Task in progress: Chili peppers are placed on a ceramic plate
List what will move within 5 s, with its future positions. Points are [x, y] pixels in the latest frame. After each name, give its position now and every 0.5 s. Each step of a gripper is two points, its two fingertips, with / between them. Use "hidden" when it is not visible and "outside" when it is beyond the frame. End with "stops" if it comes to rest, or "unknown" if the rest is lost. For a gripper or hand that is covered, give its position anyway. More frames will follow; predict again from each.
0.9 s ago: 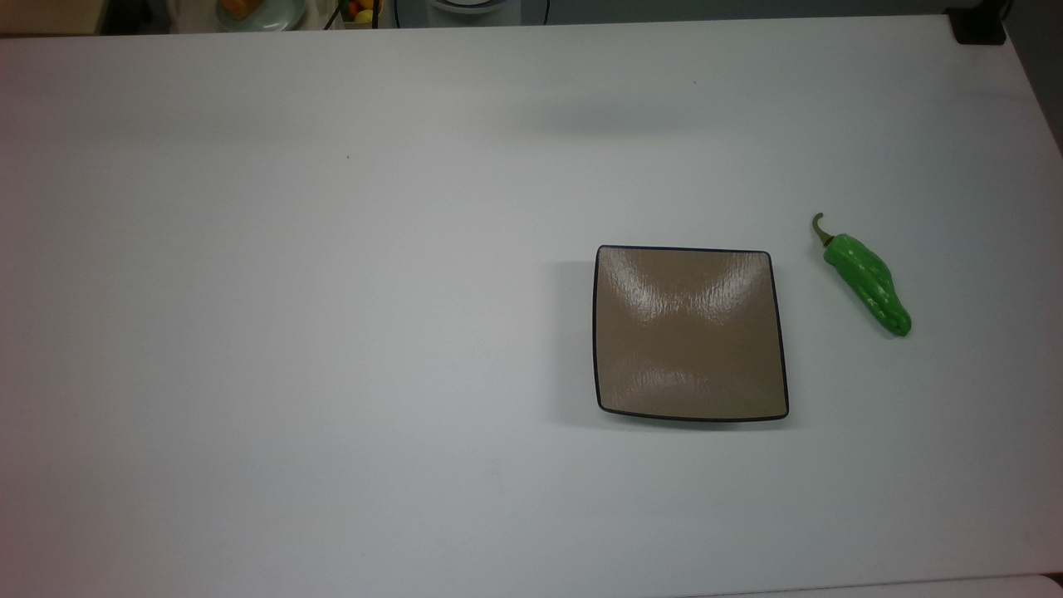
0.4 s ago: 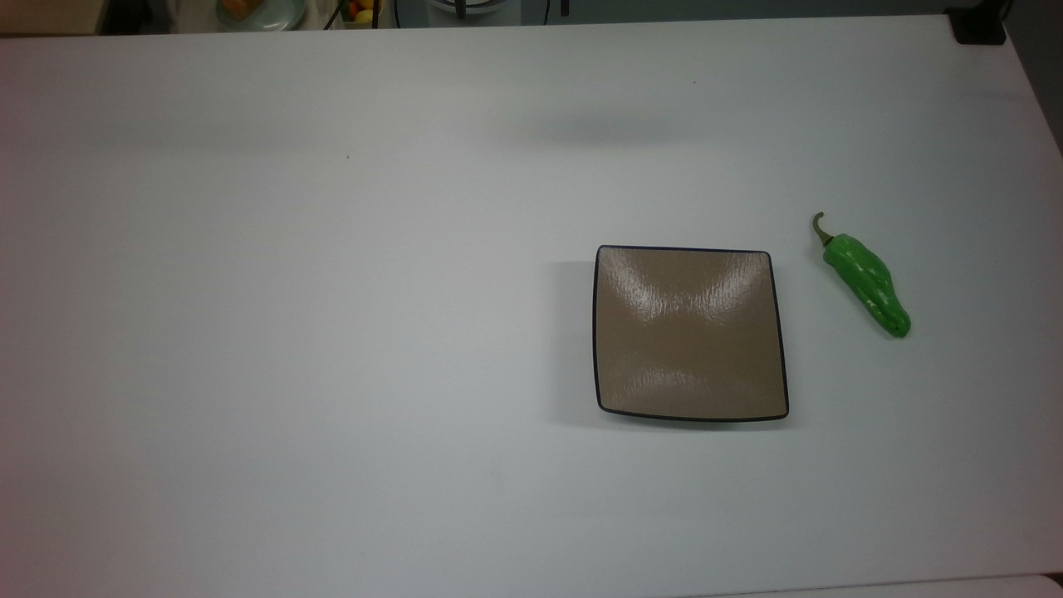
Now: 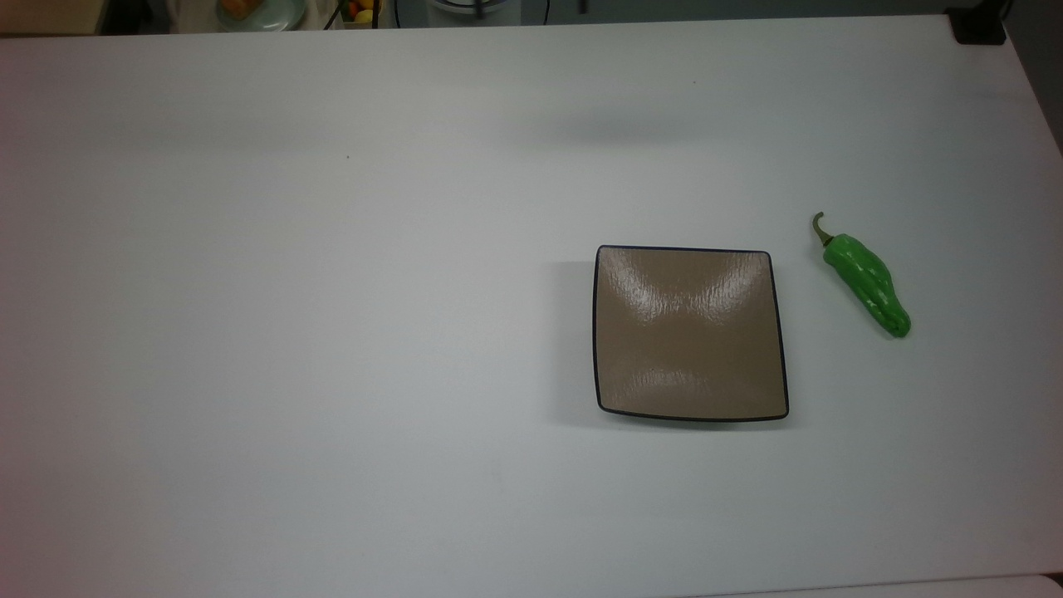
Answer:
green chili pepper: [865, 281] [865, 281] [865, 281] [865, 281] [865, 281] [865, 281] [867, 281] [873, 282] [887, 279] [921, 259] [857, 262]
black robot gripper: [478, 17]/[583, 13] [648, 40]/[749, 24] [783, 105]/[877, 90] [840, 192]/[927, 175] [838, 248]/[918, 233] [829, 282]/[906, 270] [840, 294]/[897, 282] [853, 296]/[886, 284] [867, 292]/[903, 281] [898, 276]/[939, 264] [833, 278]/[878, 270]

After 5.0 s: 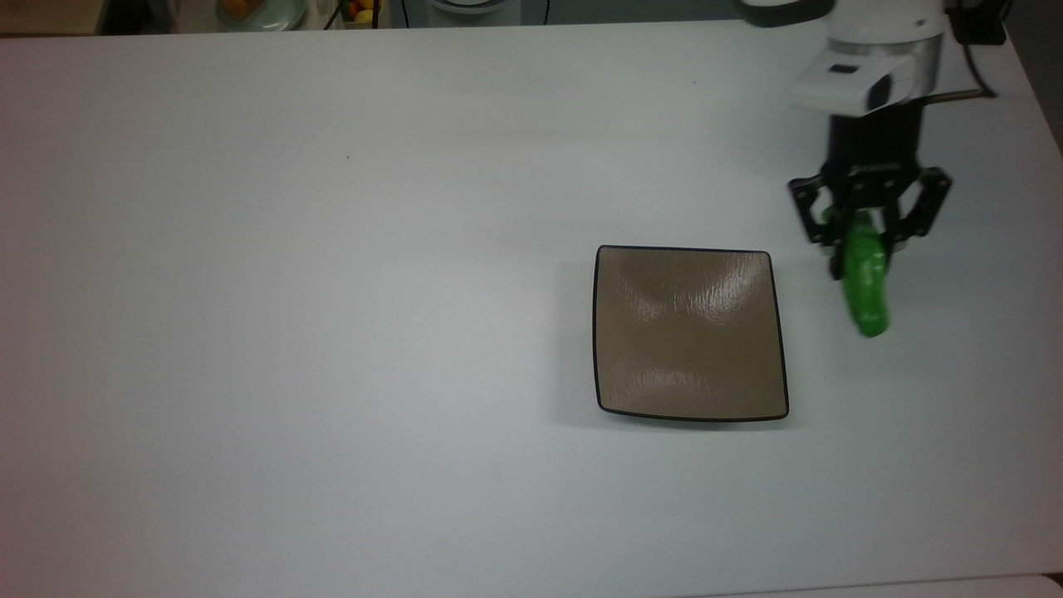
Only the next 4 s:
green chili pepper: [860, 261] [765, 293] [696, 318] [684, 324] [692, 339] [690, 344] [680, 342] stops
black robot gripper: [837, 277]/[882, 269] [744, 304]/[787, 295] [676, 324]/[717, 314] [666, 329]/[704, 321] [673, 346]/[712, 337] [664, 352]/[720, 343] [646, 328]/[723, 319] [607, 237]/[700, 237] [571, 145]/[669, 154]

